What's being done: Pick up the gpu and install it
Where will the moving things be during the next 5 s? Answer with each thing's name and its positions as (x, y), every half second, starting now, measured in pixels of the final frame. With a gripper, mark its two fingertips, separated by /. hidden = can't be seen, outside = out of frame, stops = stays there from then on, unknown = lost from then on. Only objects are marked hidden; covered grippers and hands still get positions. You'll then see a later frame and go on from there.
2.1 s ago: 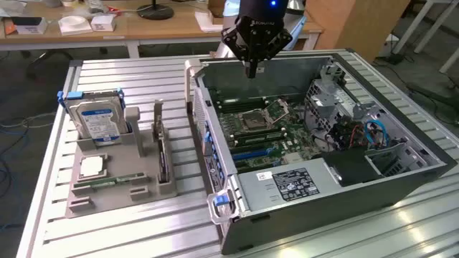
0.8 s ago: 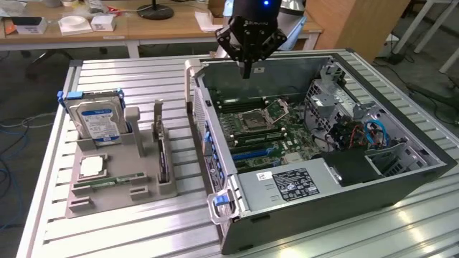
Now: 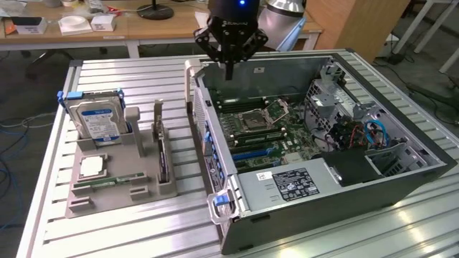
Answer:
gripper: (226, 79)/(226, 79) (215, 80)/(215, 80) (204, 81)/(204, 81) (192, 82)/(192, 82) (180, 83)/(180, 83) (168, 85)/(168, 85) (155, 86)/(155, 86) (148, 87)/(148, 87) stops

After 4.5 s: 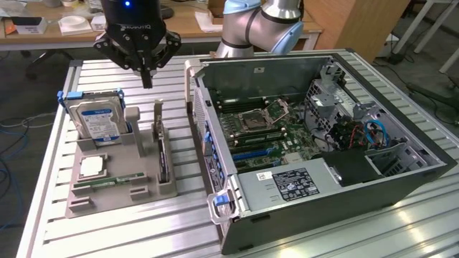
gripper: (148, 87)/(148, 87) (148, 87)/(148, 87) (152, 87)/(144, 88) (159, 86)/(137, 87) (158, 86)/(137, 88) (158, 88)/(136, 91) (159, 96)/(137, 99) (160, 107)/(138, 110) (161, 114)/(139, 117) (162, 120)/(140, 123) (164, 125)/(142, 129)

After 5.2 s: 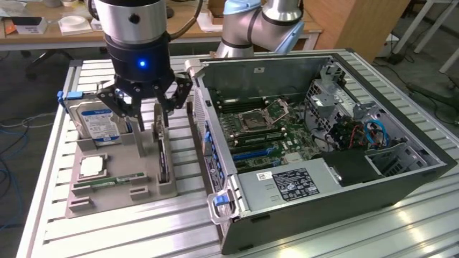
gripper: (165, 126)/(144, 130) (168, 129)/(147, 133) (168, 132)/(148, 136) (169, 136)/(149, 139) (169, 139)/(149, 143) (170, 142)/(150, 146) (170, 144)/(151, 148) (170, 142)/(151, 145) (169, 141)/(151, 145) (170, 144)/(151, 147) (170, 146)/(152, 150)

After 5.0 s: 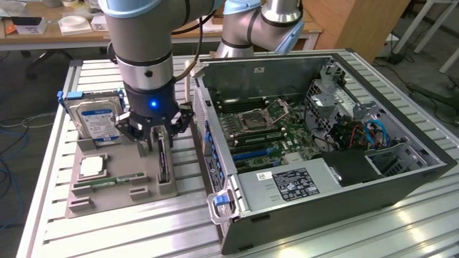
gripper: (170, 146)/(152, 150) (170, 149)/(152, 152) (171, 151)/(153, 155) (171, 154)/(153, 157) (171, 155)/(154, 158) (171, 154)/(154, 157) (171, 153)/(154, 157) (171, 154)/(154, 157) (171, 154)/(154, 157) (169, 154)/(156, 157) (167, 155)/(158, 157)

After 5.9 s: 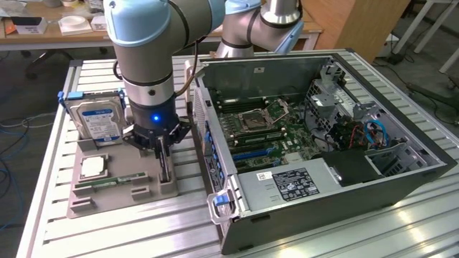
graphics card: (163, 146) (163, 146) (163, 145) (162, 143) (161, 138) (161, 135) (160, 131) (159, 125) (157, 118) (156, 110) (155, 102)
gripper: (166, 155)/(159, 157) (166, 155)/(159, 157) (166, 153)/(158, 155) (165, 149)/(158, 151) (165, 145)/(157, 146) (164, 141)/(156, 143) (164, 138)/(155, 139) (163, 133)/(155, 135) (162, 125)/(153, 127) (161, 117)/(152, 118) (160, 108)/(150, 110)

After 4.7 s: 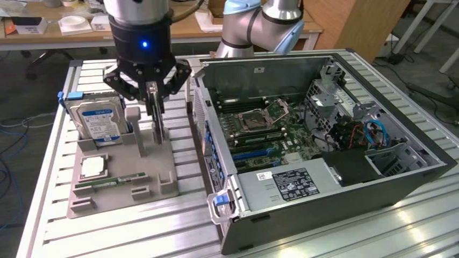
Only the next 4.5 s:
graphics card: (156, 107) (154, 98) (153, 88) (151, 80) (154, 75) (162, 74) (171, 74) (183, 73) (193, 73) (200, 73)
gripper: (160, 114)/(151, 115) (159, 104)/(149, 106) (158, 95)/(148, 96) (156, 84)/(146, 85) (155, 80)/(145, 82) (164, 79)/(153, 81) (175, 78)/(165, 80) (185, 77)/(175, 79) (194, 78)/(184, 79) (200, 79)/(191, 80)

